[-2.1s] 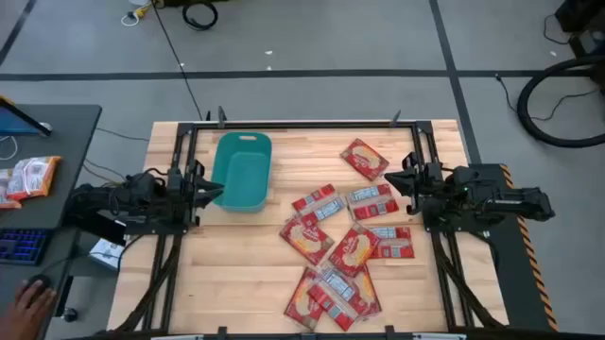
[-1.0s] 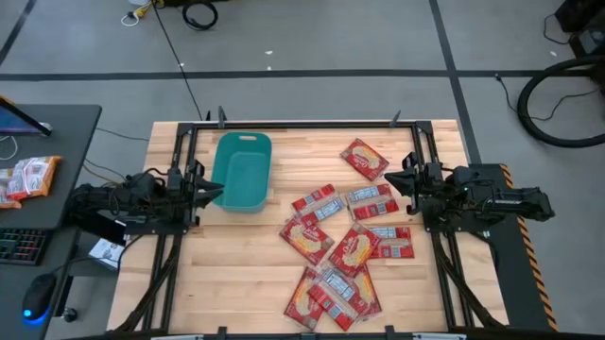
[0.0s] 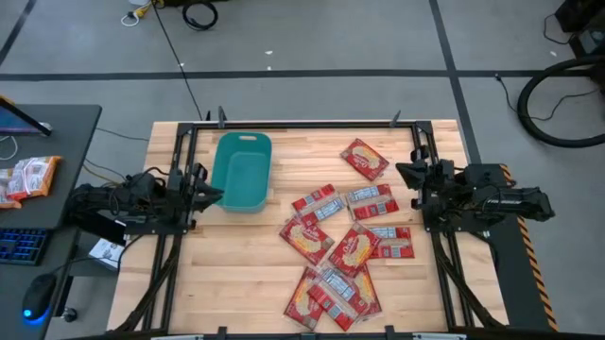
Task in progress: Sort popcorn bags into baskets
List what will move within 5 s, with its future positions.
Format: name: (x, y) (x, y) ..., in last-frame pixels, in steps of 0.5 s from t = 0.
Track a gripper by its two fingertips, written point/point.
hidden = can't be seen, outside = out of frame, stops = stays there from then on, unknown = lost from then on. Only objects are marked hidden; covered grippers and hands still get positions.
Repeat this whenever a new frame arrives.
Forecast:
red popcorn bag: (318, 205) (318, 205) (318, 205) (318, 205) (318, 205) (318, 205) (318, 205) (316, 203) (309, 191) (300, 178) (287, 169)
robot's left gripper: (223, 195)/(222, 199) (219, 204)/(217, 209) (221, 177)/(221, 181) (220, 168)/(221, 172) (220, 168)/(221, 173) (221, 169)/(222, 173) (221, 169)/(222, 173) (220, 169)/(221, 173) (221, 169)/(222, 173) (222, 177)/(222, 181) (222, 181)/(222, 185)
robot's right gripper: (396, 165)/(396, 163) (400, 160)/(400, 159) (373, 158)/(373, 157) (340, 176)/(341, 173) (332, 202)/(333, 192) (331, 219)/(330, 206) (328, 218)/(327, 206) (325, 213)/(325, 205) (322, 205)/(322, 204) (309, 187)/(309, 186) (292, 168)/(292, 168)

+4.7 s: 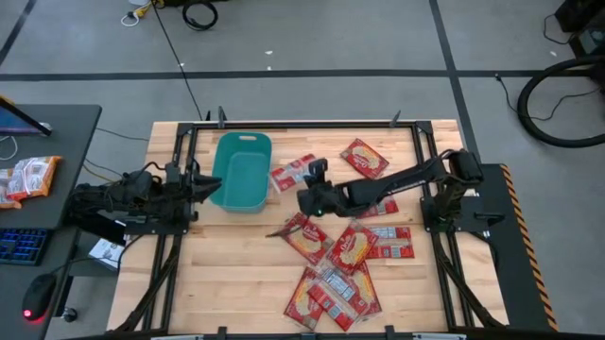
red popcorn bag: (296, 173) (280, 167) (265, 160) (251, 162) (246, 170) (249, 175) (251, 179) stops
robot's left gripper: (222, 180)/(222, 184) (221, 180)/(221, 184) (219, 177)/(218, 181) (218, 177)/(218, 181) (218, 176)/(217, 180) (218, 177)/(217, 180) (220, 178)/(219, 182) (221, 177)/(221, 181) (218, 168)/(219, 172) (218, 168)/(219, 172) (221, 180)/(221, 184)
robot's right gripper: (305, 176)/(305, 176) (281, 168)/(281, 168) (271, 164)/(271, 163) (265, 165)/(265, 164) (256, 167)/(255, 166) (255, 168)/(251, 165) (268, 160)/(263, 151) (303, 163)/(302, 151) (328, 183)/(329, 172) (341, 225)/(340, 213) (360, 258)/(357, 246)

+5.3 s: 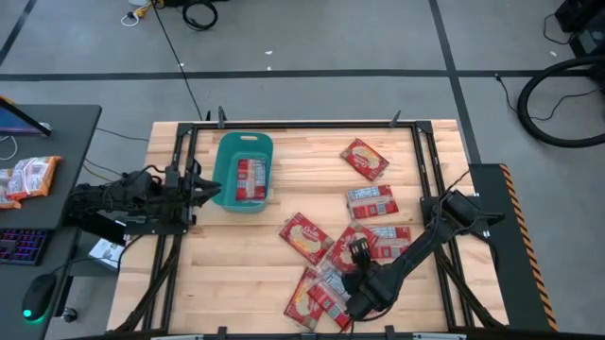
red popcorn bag: (352, 248) (352, 248) (350, 247) (344, 240) (338, 233) (325, 219) (302, 195) (279, 178) (257, 173) (249, 171) (251, 172)
red popcorn bag: (306, 238) (306, 238) (305, 237) (299, 232) (294, 227) stops
robot's right gripper: (362, 266)/(358, 255) (365, 265)/(362, 254) (358, 259)/(356, 250) (349, 256)/(348, 251) (344, 248)/(344, 247) (330, 231)/(329, 230) (302, 207)/(302, 206) (287, 185)/(286, 184) (270, 174)/(269, 172) (257, 169)/(256, 168) (256, 172)/(254, 169)

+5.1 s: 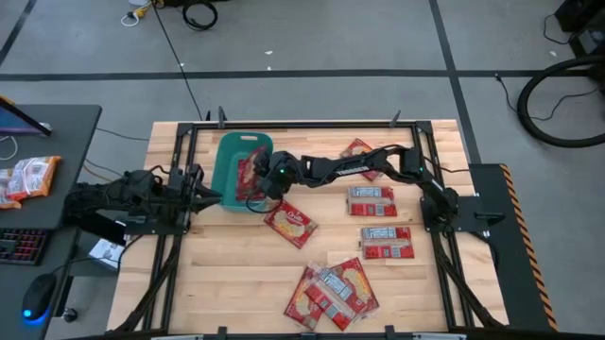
robot's right gripper: (256, 172)/(253, 169) (258, 171)/(253, 166) (264, 166)/(260, 160) (279, 190)/(273, 183) (299, 210)/(296, 202) (324, 219)/(323, 209) (338, 226)/(339, 215) (354, 215)/(357, 203) (355, 185)/(361, 175) (335, 161)/(341, 151) (334, 157)/(339, 147)

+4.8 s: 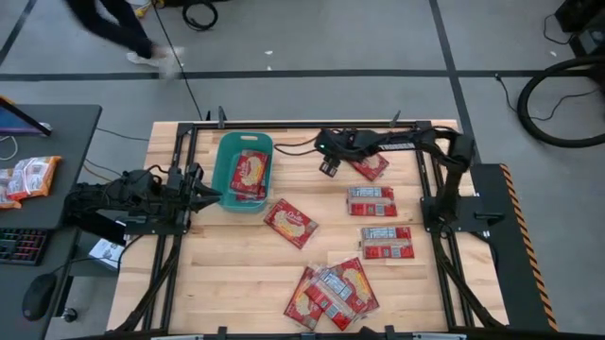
red popcorn bag: (365, 159) (365, 159) (365, 161) (359, 167) (353, 174) (329, 180) (315, 201) (326, 195) stops
robot's left gripper: (222, 194)/(221, 198) (222, 195)/(221, 199) (222, 195)/(221, 199) (222, 195)/(221, 199) (233, 189)/(233, 195) (255, 195)/(255, 209) (278, 206)/(277, 221) (287, 218)/(284, 233) (284, 219)/(280, 235) (273, 206)/(271, 222) (269, 206)/(267, 222)
robot's right gripper: (330, 155)/(336, 146) (335, 160)/(340, 150) (342, 160)/(344, 156) (343, 161)/(343, 161) (335, 169)/(335, 169) (328, 182)/(328, 182) (318, 193)/(318, 193) (328, 203)/(328, 200) (327, 217)/(328, 210) (320, 222)/(321, 215) (325, 219)/(325, 213)

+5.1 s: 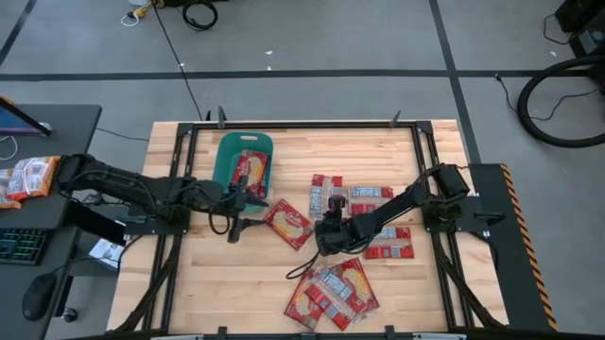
red popcorn bag: (326, 197) (320, 196) (298, 211) (287, 213) (280, 207) (270, 193) (259, 172) (249, 163) (248, 167) (251, 174) (253, 178)
robot's left gripper: (269, 207)/(267, 223) (269, 208)/(266, 224) (281, 204)/(280, 224) (286, 204)/(285, 224) (285, 211)/(285, 217) (277, 198)/(277, 200) (261, 172)/(261, 174) (250, 164)/(251, 165) (246, 168)/(248, 170) (235, 153)/(243, 159) (231, 151)/(237, 161)
robot's right gripper: (325, 218)/(325, 213) (319, 211)/(319, 211) (305, 203)/(305, 203) (293, 207)/(293, 207) (287, 203)/(287, 202) (285, 192)/(287, 184) (303, 176)/(307, 162) (302, 186)/(305, 172) (299, 189)/(302, 175) (299, 190)/(302, 176) (298, 207)/(300, 194)

